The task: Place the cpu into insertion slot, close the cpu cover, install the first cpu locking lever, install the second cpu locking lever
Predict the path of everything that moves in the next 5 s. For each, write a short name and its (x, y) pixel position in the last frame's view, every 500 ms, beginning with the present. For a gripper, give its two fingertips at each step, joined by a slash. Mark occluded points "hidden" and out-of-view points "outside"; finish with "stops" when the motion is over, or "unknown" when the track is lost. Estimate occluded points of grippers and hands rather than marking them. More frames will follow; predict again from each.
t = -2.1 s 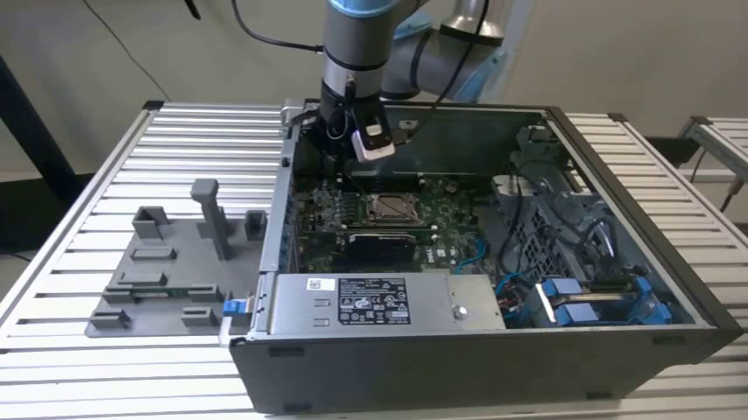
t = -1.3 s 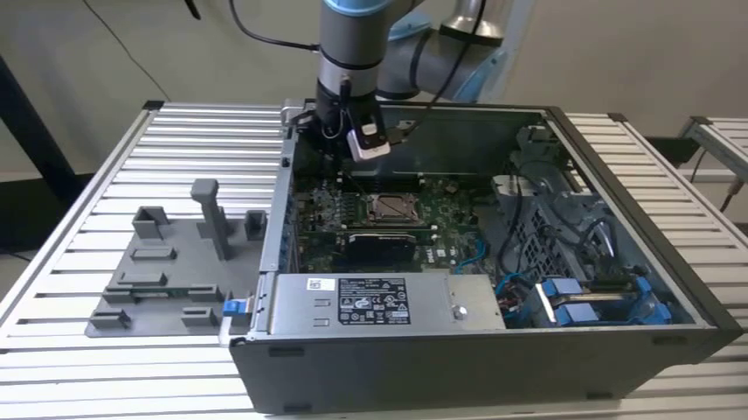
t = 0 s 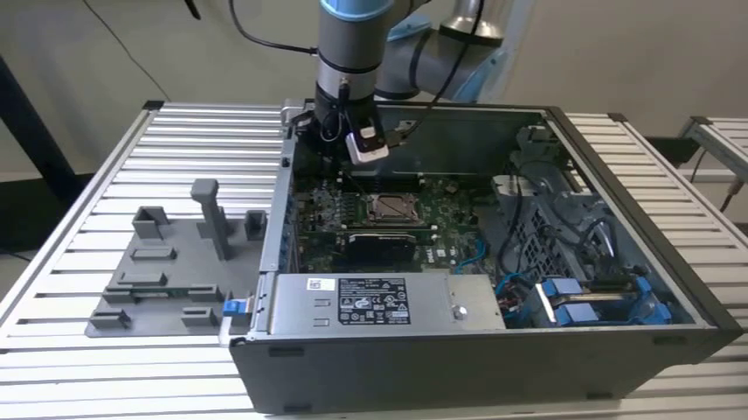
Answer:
metal cpu locking lever: (354, 182) (355, 181) (356, 181) (356, 180) (359, 178) (363, 177) (366, 176) stops
gripper: (334, 172)/(334, 172) (336, 173)/(336, 172) (339, 173)/(339, 173) (344, 174)/(344, 174) (352, 174)/(351, 174) (358, 172)/(358, 172) (366, 171)/(365, 171) (373, 170)/(372, 170) (374, 170)/(373, 170) (373, 170)/(372, 170) (367, 171)/(367, 171)

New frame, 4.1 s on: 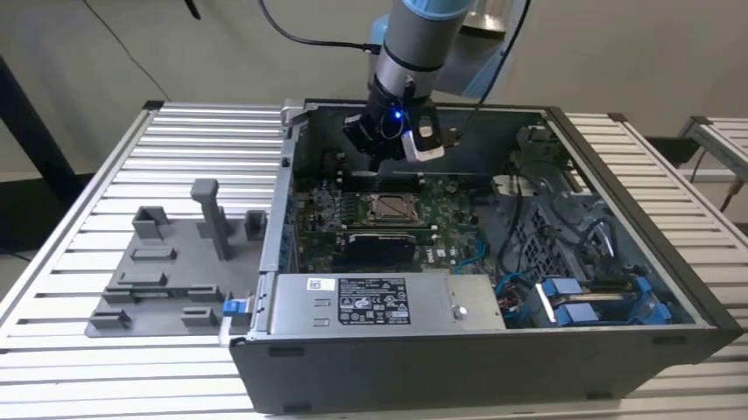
gripper: (374, 170)/(374, 170) (372, 170)/(372, 170) (365, 171)/(365, 171) (359, 173)/(359, 173) (360, 178)/(360, 178) (362, 180)/(361, 180) (362, 180)/(362, 180) (365, 179)/(365, 179) (367, 180)/(367, 180) stops

